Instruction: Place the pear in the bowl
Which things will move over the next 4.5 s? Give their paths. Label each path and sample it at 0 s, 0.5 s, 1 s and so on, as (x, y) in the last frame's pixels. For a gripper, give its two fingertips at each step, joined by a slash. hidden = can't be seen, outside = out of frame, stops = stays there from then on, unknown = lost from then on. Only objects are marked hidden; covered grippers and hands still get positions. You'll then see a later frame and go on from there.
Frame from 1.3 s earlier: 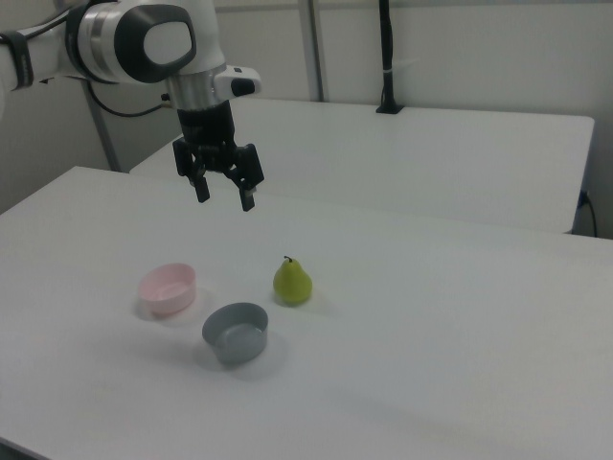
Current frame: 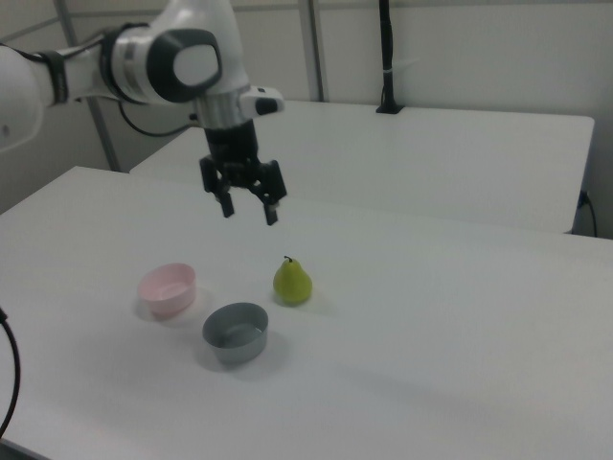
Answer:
green pear: (292, 283) (292, 283) (293, 283) (287, 274) (270, 254) (253, 234) (210, 231) (162, 250) (161, 266) (159, 283)
gripper: (270, 222)/(230, 215) (308, 257)/(269, 254) (315, 272)/(277, 270) (314, 285)/(277, 284) (311, 287)/(282, 287) (297, 244)/(267, 244) (221, 237)/(190, 239) (174, 266)/(142, 271) (179, 274)/(140, 281) (187, 245)/(148, 250)

